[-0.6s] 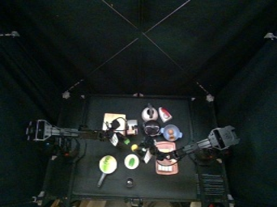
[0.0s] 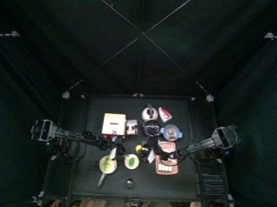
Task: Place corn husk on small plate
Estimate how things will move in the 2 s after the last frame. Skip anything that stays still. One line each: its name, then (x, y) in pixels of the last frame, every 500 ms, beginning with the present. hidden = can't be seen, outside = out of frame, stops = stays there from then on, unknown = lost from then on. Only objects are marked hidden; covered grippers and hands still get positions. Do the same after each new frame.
green corn husk: (126, 157) (128, 162) stops
robot's left gripper: (125, 153) (127, 160) (129, 162) (130, 160) (129, 154)

